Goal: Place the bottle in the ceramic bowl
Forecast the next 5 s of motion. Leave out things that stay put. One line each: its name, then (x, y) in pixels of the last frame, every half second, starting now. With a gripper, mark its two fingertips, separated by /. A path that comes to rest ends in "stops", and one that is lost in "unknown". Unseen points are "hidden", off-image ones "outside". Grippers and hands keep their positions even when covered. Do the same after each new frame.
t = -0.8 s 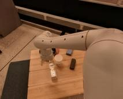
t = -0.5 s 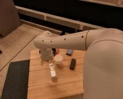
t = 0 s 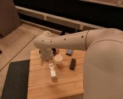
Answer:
small clear bottle with white label: (53, 72) (53, 72) (53, 72) (53, 72) (53, 72) (53, 72) (53, 72) (52, 72) (52, 72) (51, 72) (48, 66)
robot's right gripper: (43, 65)/(55, 64) (43, 65)/(55, 64) (43, 65)/(55, 64) (43, 65)/(55, 64) (42, 64)/(53, 63) (43, 66)/(54, 64) (45, 68)/(55, 65) (48, 70)/(57, 66) (47, 72)/(57, 69) (49, 70)/(53, 69) (47, 64)/(48, 63)

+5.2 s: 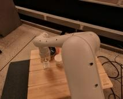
small clear bottle with white label: (46, 63) (47, 61) (50, 57) (55, 53) hidden hidden (53, 49) (52, 49) (52, 48) (50, 48) (50, 50)
robot's right gripper: (46, 60)/(47, 60) (46, 59)/(47, 59) (51, 54)/(52, 54) (54, 50)/(55, 49) (49, 48)/(50, 48) (52, 47)/(52, 47) (52, 46)/(53, 46) (53, 48)/(54, 48) (51, 45)/(52, 45) (48, 47)/(51, 46) (44, 50)/(54, 47)

